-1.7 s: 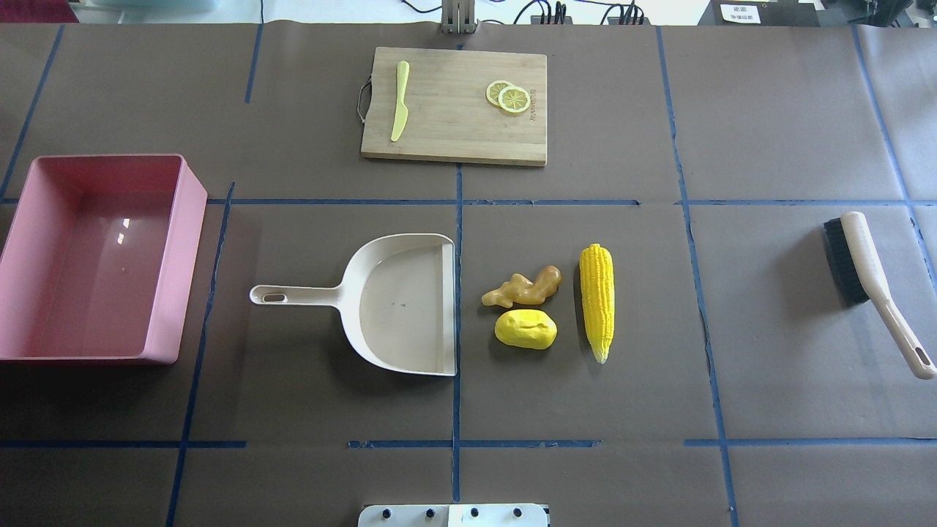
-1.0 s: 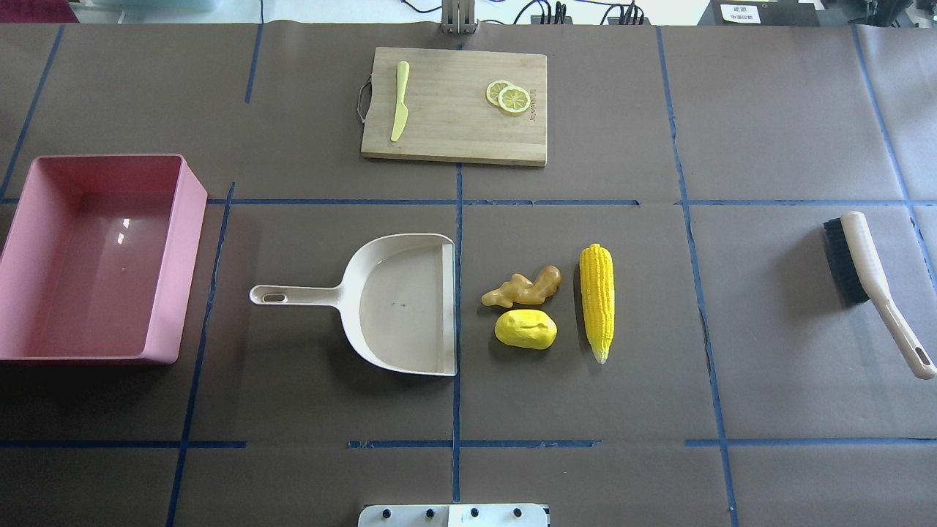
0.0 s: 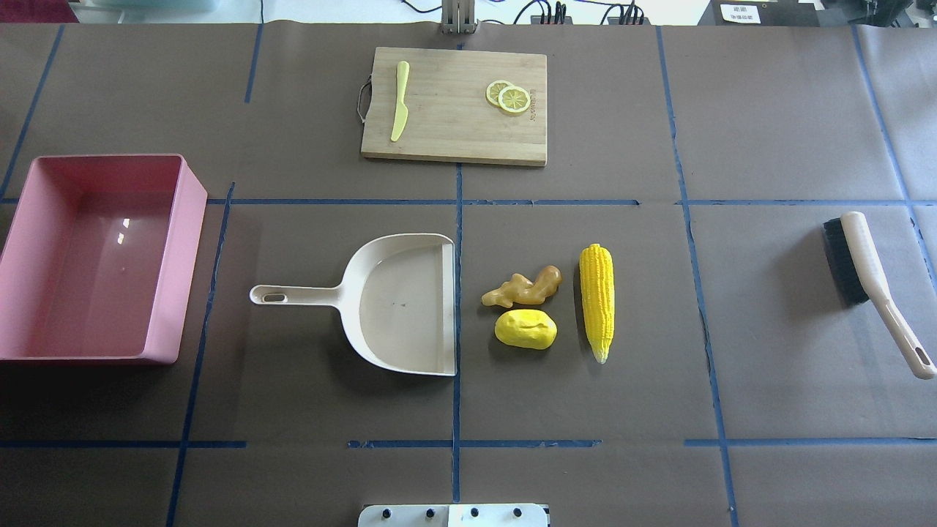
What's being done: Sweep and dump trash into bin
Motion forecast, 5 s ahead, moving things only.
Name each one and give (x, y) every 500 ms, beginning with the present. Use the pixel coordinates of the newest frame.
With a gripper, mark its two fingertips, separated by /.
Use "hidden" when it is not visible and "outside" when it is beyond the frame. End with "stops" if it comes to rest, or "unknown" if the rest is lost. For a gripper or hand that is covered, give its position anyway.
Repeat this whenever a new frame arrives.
robot's left gripper: outside outside outside outside outside outside outside outside (39, 143)/(53, 186) (233, 206)/(240, 257) (290, 244)/(294, 298)
robot's right gripper: outside (923, 257)/outside (878, 296)/(929, 291) (859, 315)/(910, 309) (856, 329)/(901, 323) (860, 332)/(883, 329) (865, 332)/(879, 330) stops

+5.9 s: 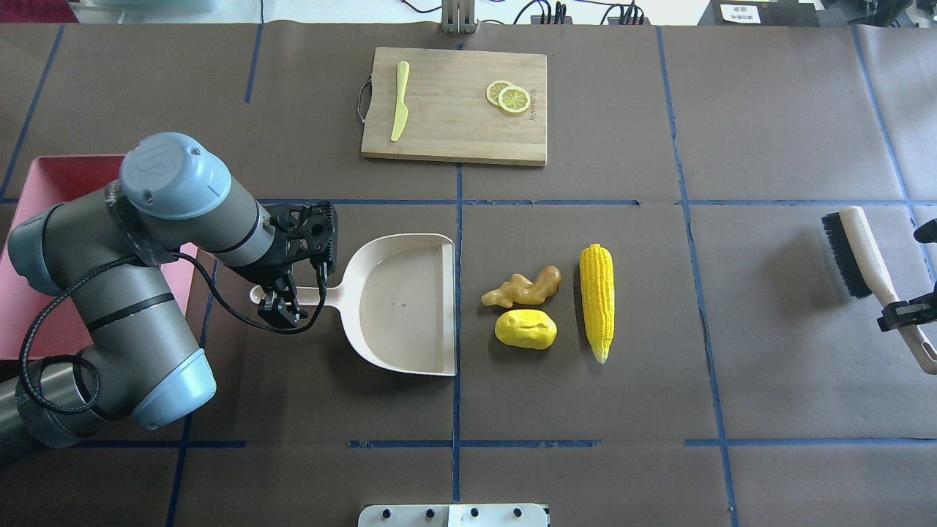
beige hand brush with black bristles: (873, 277) (873, 277) (873, 277) (873, 277) (873, 277) (873, 277) (873, 277) (873, 277) (872, 276) (870, 274) (830, 277)
robot's left gripper: (303, 261)/(301, 316) (306, 275)/(302, 330) (309, 286)/(304, 340) (307, 283)/(303, 337) (304, 283)/(300, 337) (294, 296)/(292, 334) (285, 300)/(285, 319) (283, 285)/(281, 304) (297, 278)/(295, 297) (301, 279)/(299, 299) (304, 280)/(301, 299)

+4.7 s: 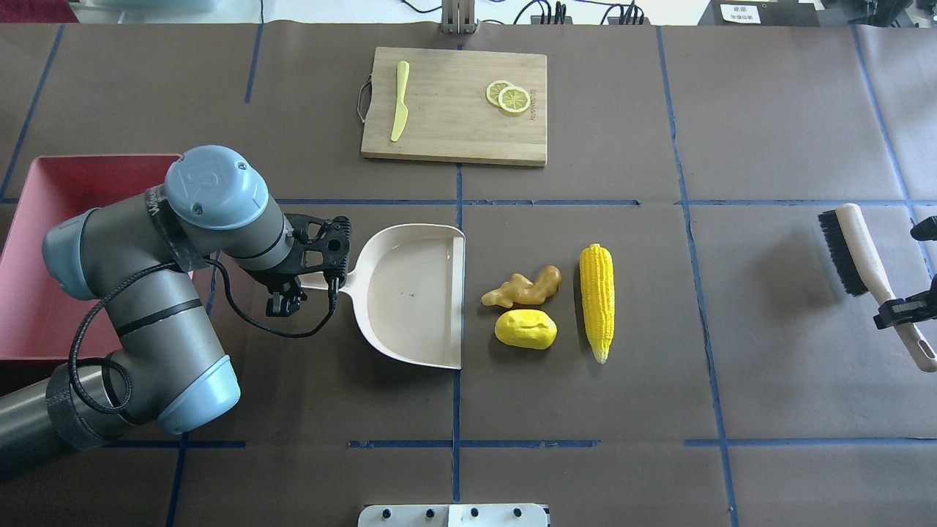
beige hand brush with black bristles: (870, 274) (806, 280) (743, 285) (679, 297) (625, 320) (586, 334) (551, 334) (527, 340) (498, 344) (472, 340) (463, 338)
yellow corn cob: (597, 300) (597, 300) (597, 300) (597, 300) (586, 299) (557, 297) (526, 296) (502, 292) (479, 282) (463, 269) (454, 266)
brown ginger root: (523, 288) (523, 288) (523, 288) (523, 288) (519, 288) (507, 290) (485, 283) (462, 278) (442, 273) (429, 268) (420, 264)
yellow potato: (526, 329) (526, 329) (526, 329) (526, 329) (525, 329) (513, 330) (486, 335) (476, 341) (456, 344) (421, 337) (407, 330)
robot's right gripper: (864, 324)/(878, 322) (833, 320)/(847, 319) (739, 326)/(753, 326) (666, 342)/(681, 344) (608, 369)/(623, 370) (568, 382)/(584, 384) (534, 382)/(550, 383) (509, 391)/(525, 393) (481, 394)/(497, 396) (446, 387)/(462, 390) (440, 386)/(457, 389)

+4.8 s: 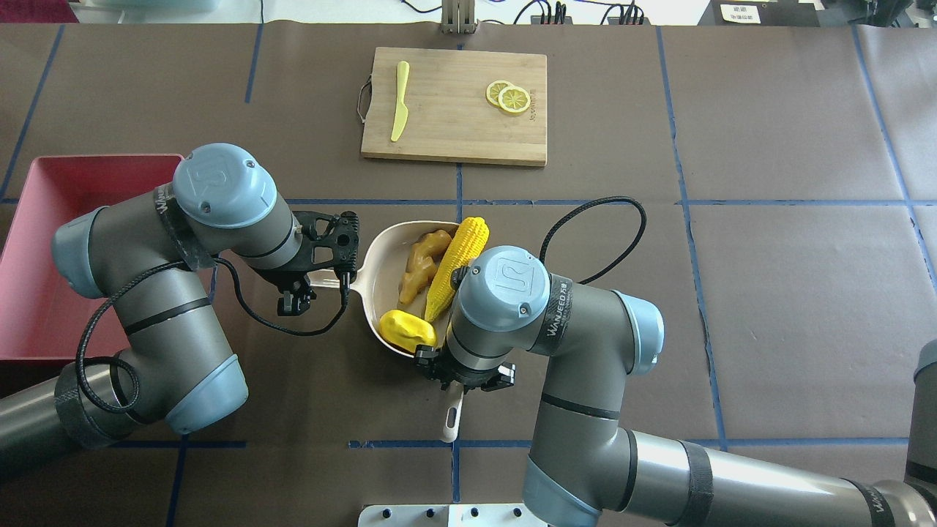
beige dustpan: (400, 290) (400, 289) (400, 288) (400, 287) (400, 287) (400, 287) (401, 285) (406, 276) (408, 264) (401, 244) (342, 212)
beige hand brush with black bristles: (464, 338) (462, 337) (459, 335) (457, 334) (464, 336) (479, 342) (515, 336) (546, 316) (563, 308) (573, 306) (574, 305)
yellow corn cob: (455, 266) (451, 264) (447, 262) (442, 259) (444, 260) (447, 263) (447, 261) (450, 250) (449, 236) (436, 211) (378, 178)
brown ginger root: (422, 265) (416, 262) (411, 259) (406, 256) (406, 256) (406, 256) (406, 254) (408, 244) (409, 234) (397, 217) (337, 188)
yellow potato: (407, 331) (407, 329) (407, 328) (407, 326) (407, 328) (407, 328) (409, 326) (414, 316) (417, 306) (406, 286) (342, 256)
robot's left gripper: (310, 279)/(309, 298) (310, 279)/(309, 298) (311, 279)/(309, 298) (311, 279)/(309, 298) (310, 279)/(309, 298) (310, 279)/(309, 298) (310, 279)/(309, 298) (317, 273)/(317, 292) (319, 271)/(319, 290) (305, 255)/(306, 274) (244, 229)/(243, 247)
robot's right gripper: (441, 386)/(457, 389) (442, 386)/(458, 389) (439, 384)/(456, 387) (439, 384)/(455, 386) (447, 390)/(464, 391) (458, 396)/(475, 397) (507, 391)/(524, 389) (546, 367)/(562, 363) (561, 361)/(577, 358) (572, 358)/(587, 355) (572, 358)/(588, 354)

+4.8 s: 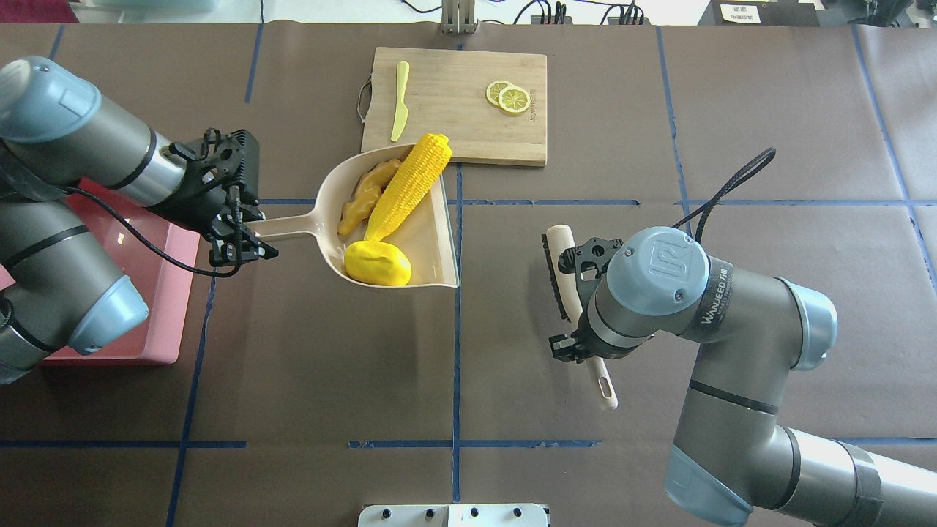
beige dustpan: (375, 220) (283, 197) (171, 165) (69, 158) (21, 162) (8, 168) (5, 178) stops
yellow corn cob: (408, 186) (322, 163) (212, 134) (111, 131) (62, 136) (48, 144) (48, 157) (48, 161) (47, 161) (47, 161) (95, 271)
brown ginger root: (367, 196) (281, 172) (175, 141) (76, 138) (29, 140) (16, 144) (15, 148) (14, 146) (13, 141) (12, 135) (12, 165)
yellow potato: (378, 263) (276, 244) (160, 213) (61, 210) (18, 215) (7, 222) (3, 231) (1, 233) (1, 231) (0, 229) hidden
robot's left gripper: (271, 237)/(270, 256) (184, 209)/(180, 228) (77, 173)/(71, 193) outside outside outside outside outside outside outside outside

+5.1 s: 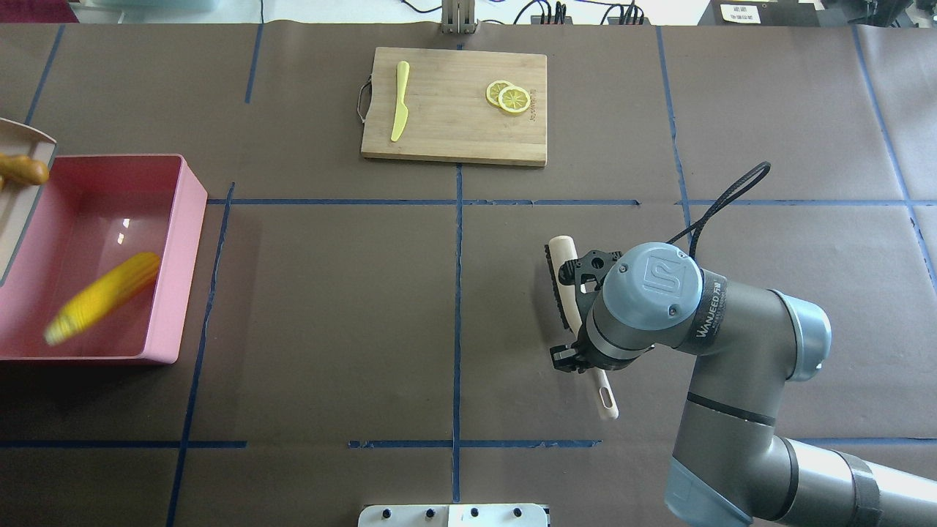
beige dustpan: (0, 183) (0, 187) (0, 188) (0, 190) (10, 149) (41, 118) (115, 112) (240, 186) (325, 252) (370, 288) (384, 291)
brown ginger root: (12, 171) (118, 250) (129, 271) (129, 268) (129, 268) (129, 268) (129, 268) (129, 268) (129, 268) hidden hidden
yellow potato: hidden (0, 242) (47, 309) (51, 329) (51, 329) (51, 329) (51, 329) (51, 329) hidden (51, 329) (51, 329)
robot's left gripper: outside outside outside outside outside outside outside (150, 210)/(149, 230) (235, 254)/(231, 273) (278, 279)/(275, 297) (295, 283)/(292, 301)

